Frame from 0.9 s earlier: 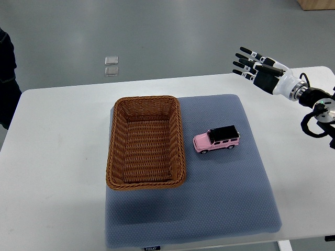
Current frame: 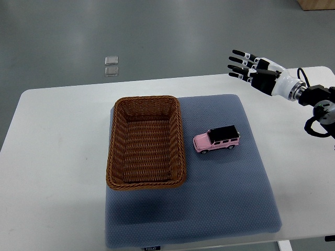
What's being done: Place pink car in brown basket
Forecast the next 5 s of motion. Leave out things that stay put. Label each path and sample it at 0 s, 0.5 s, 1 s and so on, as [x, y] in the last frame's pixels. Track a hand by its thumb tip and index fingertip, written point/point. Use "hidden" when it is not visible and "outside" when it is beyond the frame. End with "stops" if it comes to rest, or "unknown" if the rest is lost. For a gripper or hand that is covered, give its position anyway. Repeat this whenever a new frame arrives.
pink toy car: [217, 139] [217, 139] [217, 139] [217, 139] [216, 139] [215, 139] [215, 132] [217, 116] [214, 98] [163, 100] [155, 123]
five-fingered robot hand: [250, 75]/[229, 74] [223, 101]/[222, 90] [227, 125]/[214, 107] [230, 149]/[206, 123] [228, 147]/[207, 126] [226, 145]/[210, 127] [227, 139]/[212, 120] [229, 124]/[216, 104] [224, 108]/[217, 85] [177, 109]/[166, 85] [172, 119]/[153, 92]

